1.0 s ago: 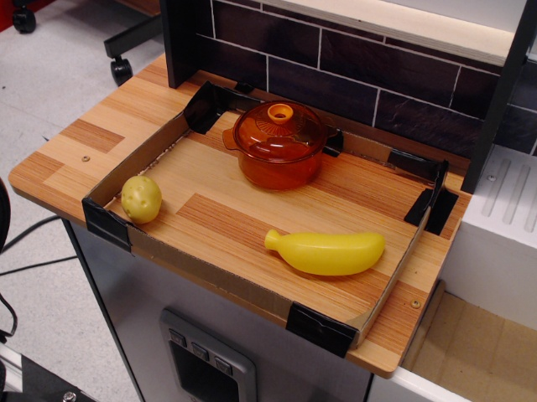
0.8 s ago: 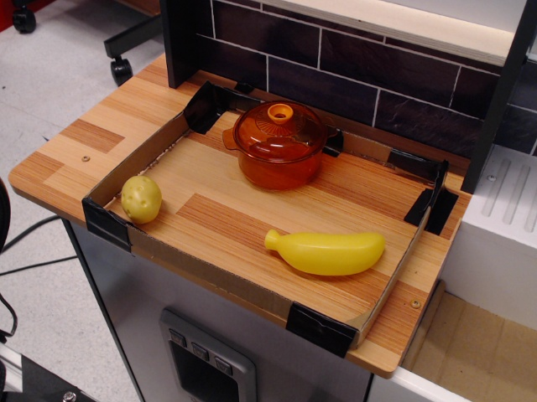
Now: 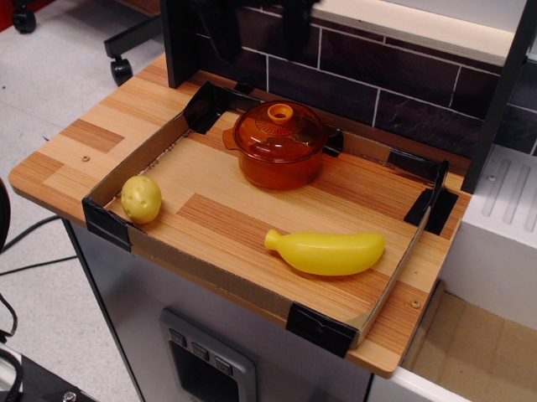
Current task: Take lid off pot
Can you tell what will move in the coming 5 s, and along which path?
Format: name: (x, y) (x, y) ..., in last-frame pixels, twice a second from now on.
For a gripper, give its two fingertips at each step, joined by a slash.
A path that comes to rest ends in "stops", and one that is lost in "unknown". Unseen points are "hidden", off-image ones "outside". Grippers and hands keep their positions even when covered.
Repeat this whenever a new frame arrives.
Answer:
transparent orange pot lid: (280, 130) (280, 130) (280, 130) (281, 131) (282, 131) (274, 98) (247, 115) (220, 171) (210, 192) (213, 198) (213, 209)
black robot gripper: (230, 59)/(296, 57) (252, 94)/(314, 95) (255, 112)/(314, 116) (253, 122)/(301, 127) (263, 126)/(292, 130) (256, 92)/(286, 94) (222, 104)/(253, 108) (196, 163)/(225, 169) (183, 185)/(211, 193) (188, 191)/(216, 200) (190, 202)/(217, 211)

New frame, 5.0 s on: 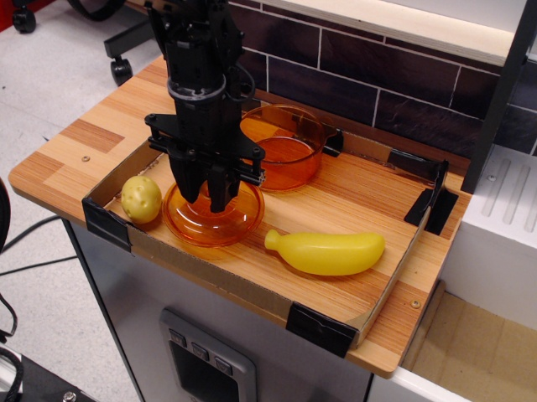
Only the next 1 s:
transparent orange pot lid: (213, 209) (217, 223) (217, 223)
black robot gripper: (190, 202)/(217, 211) (183, 182)/(240, 199) (160, 94)/(227, 104)

